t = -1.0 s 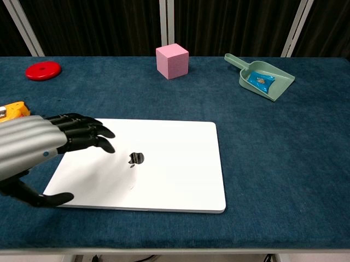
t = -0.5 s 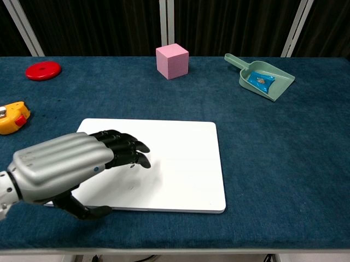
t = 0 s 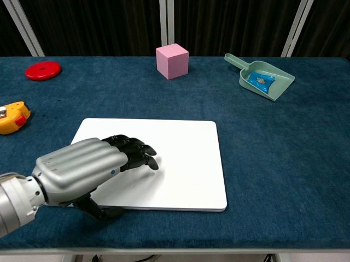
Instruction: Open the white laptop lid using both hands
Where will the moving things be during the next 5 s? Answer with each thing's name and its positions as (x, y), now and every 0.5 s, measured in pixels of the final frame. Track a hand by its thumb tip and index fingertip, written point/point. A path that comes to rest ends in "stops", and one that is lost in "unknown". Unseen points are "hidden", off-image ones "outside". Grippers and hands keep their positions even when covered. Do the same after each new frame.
white laptop: (140, 163) (144, 159) (147, 152) (147, 138) (150, 124) (151, 120) (151, 119) (153, 116) (156, 99) (159, 83) (161, 74)
left robot hand: (122, 212)/(157, 168) (134, 208)/(164, 163) (136, 190)/(160, 144) (127, 161)/(143, 114) (127, 130)/(138, 79) (133, 123)/(144, 71) (136, 118)/(147, 68) (139, 96)/(151, 47) (140, 55)/(153, 7) (148, 24)/(155, 2) (148, 5)/(153, 0)
right robot hand: outside outside outside outside (331, 189)/(281, 143) (260, 195)/(211, 152) (224, 176)/(185, 142) (207, 171)/(176, 142) (202, 165)/(173, 135) (200, 159)/(173, 130) (200, 153)/(174, 126)

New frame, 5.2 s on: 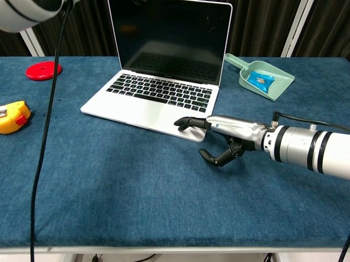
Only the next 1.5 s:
right robot hand: (200, 151)/(174, 124) (203, 147)/(178, 114) (251, 129)/(223, 82) (316, 109)/(285, 54)

